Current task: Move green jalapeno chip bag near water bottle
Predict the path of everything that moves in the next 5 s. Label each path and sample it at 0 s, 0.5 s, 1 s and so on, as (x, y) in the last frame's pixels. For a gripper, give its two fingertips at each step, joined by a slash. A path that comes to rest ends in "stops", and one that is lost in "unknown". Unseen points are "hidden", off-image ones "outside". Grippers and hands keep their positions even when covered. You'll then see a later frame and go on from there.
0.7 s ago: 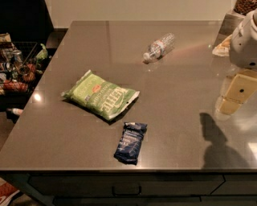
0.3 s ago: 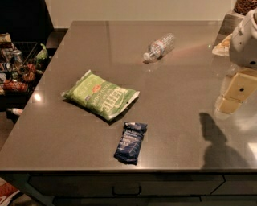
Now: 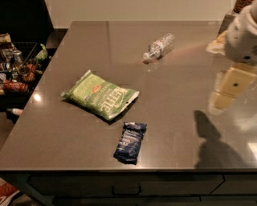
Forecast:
green jalapeno chip bag: (101, 95) (101, 95) (101, 95) (101, 95) (101, 95) (101, 95) (101, 95) (99, 95) (102, 90) (124, 80) (144, 69)
robot gripper: (215, 112)/(209, 49) (186, 107)/(183, 51) (155, 110)/(156, 59) (127, 116)/(132, 68) (106, 120)/(114, 76) (98, 118)/(107, 78) (96, 115)/(103, 78) (101, 110)/(104, 92) (108, 102)/(109, 95) (128, 88)/(129, 81) (148, 77)/(149, 71)

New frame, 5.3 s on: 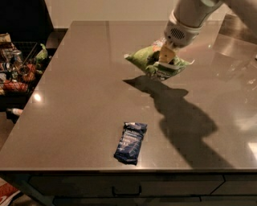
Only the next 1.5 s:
green jalapeno chip bag: (158, 63) (166, 59) (168, 61) (168, 67)
robot gripper: (161, 70)/(162, 64) (169, 67)/(169, 61) (171, 69)/(171, 63) (171, 74)/(171, 68)

